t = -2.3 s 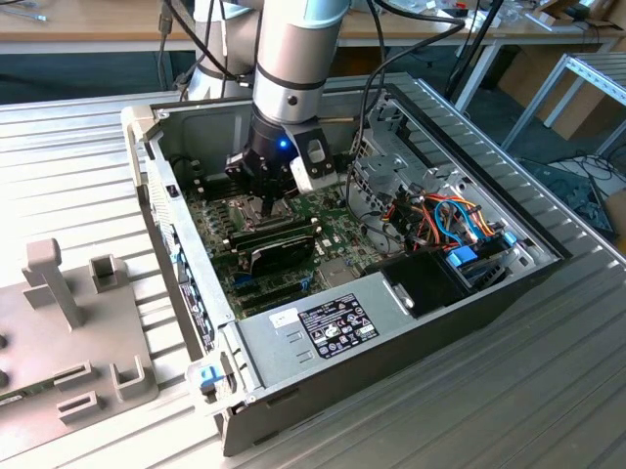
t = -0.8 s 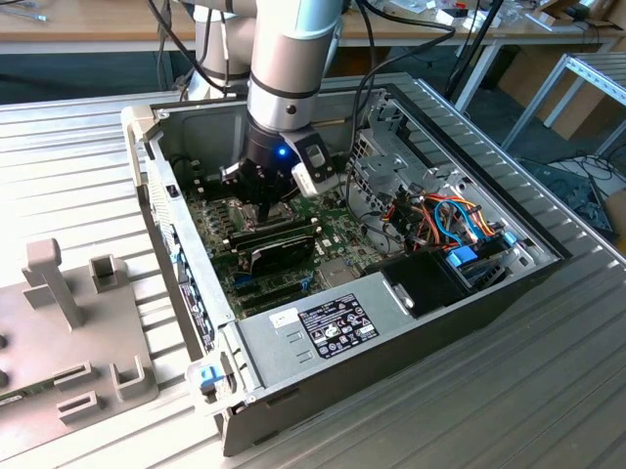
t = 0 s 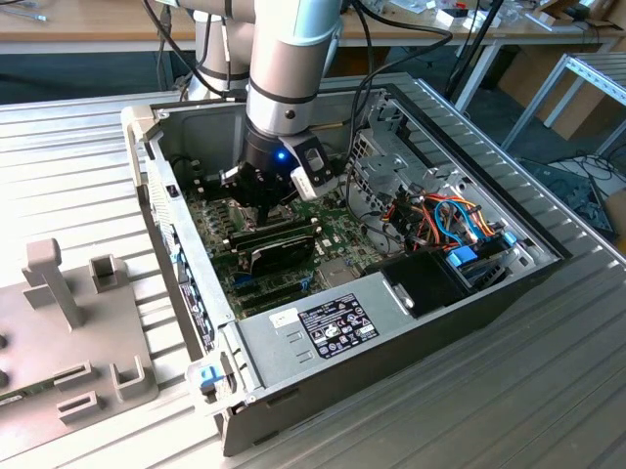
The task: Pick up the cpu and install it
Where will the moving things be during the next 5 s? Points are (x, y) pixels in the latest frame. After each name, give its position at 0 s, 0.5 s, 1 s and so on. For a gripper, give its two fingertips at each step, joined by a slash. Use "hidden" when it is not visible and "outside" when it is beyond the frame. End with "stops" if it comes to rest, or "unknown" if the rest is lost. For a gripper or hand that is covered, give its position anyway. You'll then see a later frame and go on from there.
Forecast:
gripper: (259, 220)/(259, 220) (259, 221)/(259, 221) (259, 221)/(258, 221) (258, 222)/(258, 222) (258, 222)/(258, 222) (258, 222)/(258, 222) (258, 222)/(257, 222) (251, 226)/(251, 226) stops

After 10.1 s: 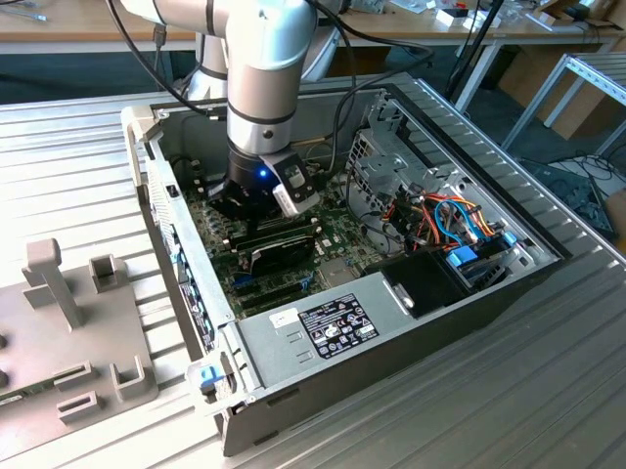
gripper: (250, 234)/(250, 234) (251, 235)/(250, 235) (251, 233)/(251, 233) (252, 224)/(252, 224) (252, 222)/(252, 222) (252, 218)/(251, 218) (251, 221)/(251, 221) (249, 225)/(249, 225) (247, 228)/(247, 228) stops

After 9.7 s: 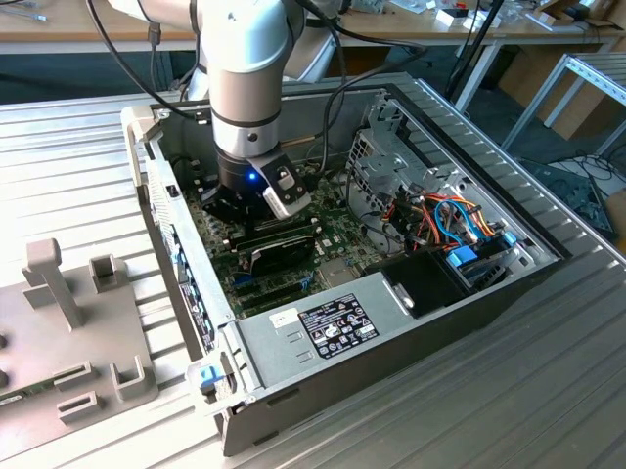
gripper: (249, 236)/(248, 236) (249, 237)/(249, 237) (249, 233)/(249, 233) (250, 226)/(250, 226) (251, 220)/(251, 220) (252, 214)/(251, 214) (253, 208)/(252, 208) (256, 205)/(255, 205) (260, 206)/(259, 206) stops

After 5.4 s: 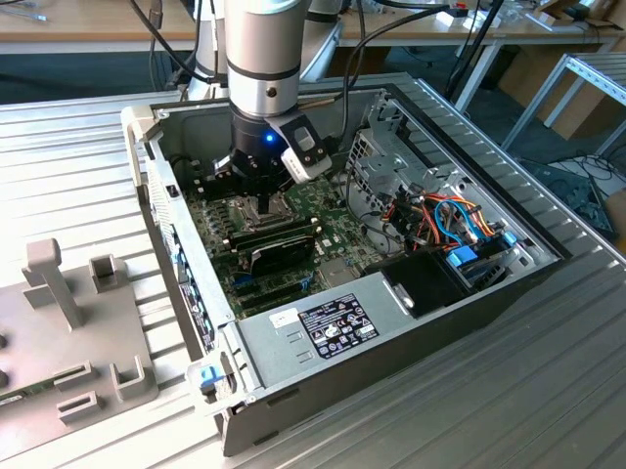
gripper: (262, 210)/(261, 210) (261, 210)/(260, 210) (259, 211)/(259, 211) (253, 213)/(252, 213) (253, 213)/(252, 213) (251, 212)/(250, 212) (251, 212)/(250, 212) (251, 214)/(250, 214) (250, 216)/(250, 216) (250, 220)/(250, 221) (250, 222)/(249, 222)

